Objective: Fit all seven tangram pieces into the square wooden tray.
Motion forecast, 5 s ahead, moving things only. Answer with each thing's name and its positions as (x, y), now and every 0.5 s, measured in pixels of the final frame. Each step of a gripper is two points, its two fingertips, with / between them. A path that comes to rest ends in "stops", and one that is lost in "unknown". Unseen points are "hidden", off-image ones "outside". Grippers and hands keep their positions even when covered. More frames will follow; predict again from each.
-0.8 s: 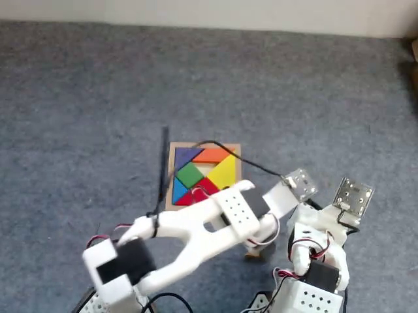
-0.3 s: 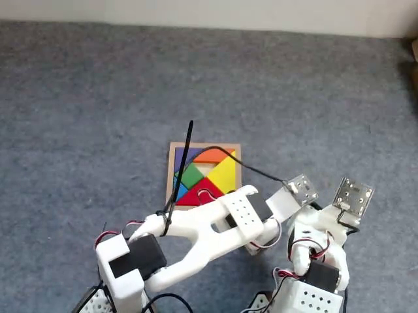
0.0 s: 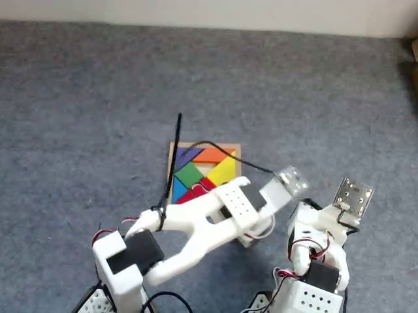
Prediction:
small tan wooden triangle: hidden hidden hidden hidden (216, 191) (219, 180) (214, 170) (205, 166) stops
left gripper: (246, 244)/(240, 233) (227, 221)/(221, 211) (204, 195)/(199, 185) (208, 196)/(202, 185) (212, 196)/(205, 186) (215, 183)/(207, 174) (208, 170)/(198, 163) (195, 163)/(184, 158) (191, 164)/(180, 159) (149, 148)/(143, 151) (121, 145)/(118, 151)
right gripper: (301, 204)/(308, 200) (303, 199)/(310, 194) (304, 197)/(312, 191) (304, 197)/(312, 191) (304, 197)/(312, 191) (304, 197)/(312, 191) (304, 197)/(312, 191) (304, 197)/(312, 191) (304, 197)/(312, 191) (278, 206)/(284, 200) (261, 212)/(266, 206)

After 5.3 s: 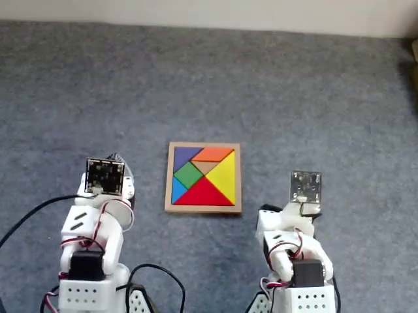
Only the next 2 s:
left gripper: (118, 154)/(113, 158) (118, 177)/(111, 179) (120, 199)/(113, 200) (121, 218)/(114, 218) (121, 219)/(114, 219)

